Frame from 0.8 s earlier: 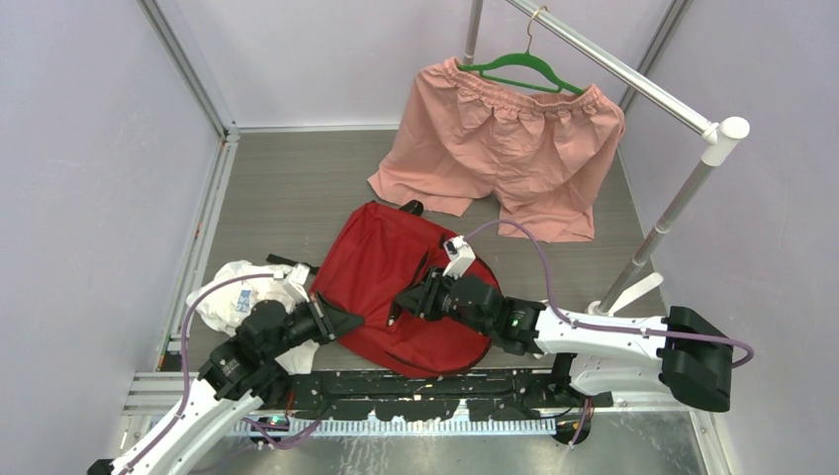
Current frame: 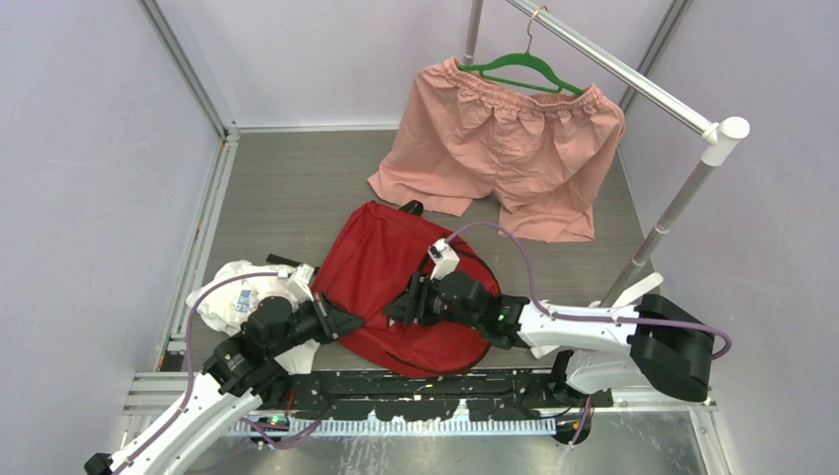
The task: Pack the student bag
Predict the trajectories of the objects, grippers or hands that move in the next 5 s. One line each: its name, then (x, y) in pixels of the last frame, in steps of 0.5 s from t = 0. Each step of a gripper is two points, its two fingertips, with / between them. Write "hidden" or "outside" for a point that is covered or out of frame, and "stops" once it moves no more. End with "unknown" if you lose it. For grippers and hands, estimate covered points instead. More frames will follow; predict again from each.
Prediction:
robot's right gripper: (384, 310)/(399, 309) (376, 329)/(388, 324) (376, 325)/(389, 319) (388, 306)/(406, 301) (377, 319)/(396, 312) (369, 342)/(384, 331) (377, 323)/(395, 313) (391, 328)/(411, 320) (391, 336)/(403, 331) (394, 331)/(401, 328) (398, 329)/(398, 329)

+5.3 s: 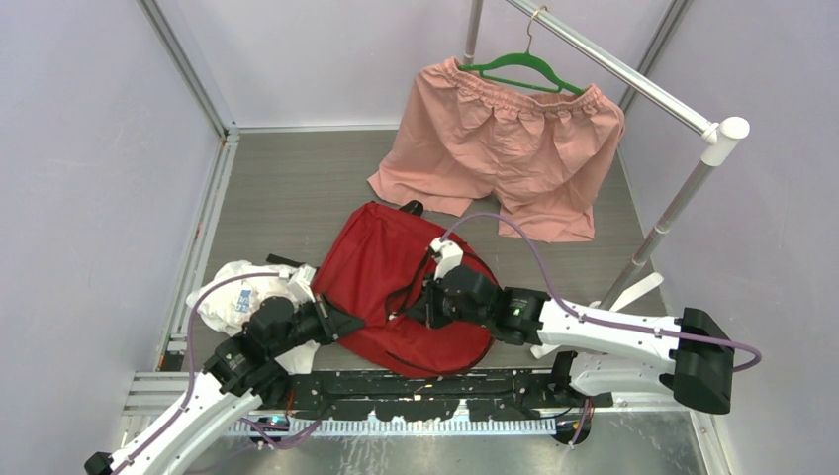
robot's left gripper: (362, 321)/(363, 321) (360, 317)/(360, 317) (359, 319)/(372, 319) (374, 315)/(388, 328) (377, 306)/(397, 320) (388, 309)/(400, 317) (389, 314)/(389, 315) (382, 323)/(382, 324) (371, 326)/(372, 326) (367, 325)/(376, 329) (312, 286)/(342, 293)
robot's right gripper: (409, 309)/(409, 309) (407, 293)/(407, 293) (403, 292)/(403, 292) (402, 292)/(402, 292) (402, 292)/(402, 292) (402, 292)/(402, 292) (403, 289)/(403, 289) (420, 261)/(420, 261) (435, 243)/(435, 243) (442, 247)/(448, 248) (506, 228)/(546, 241)

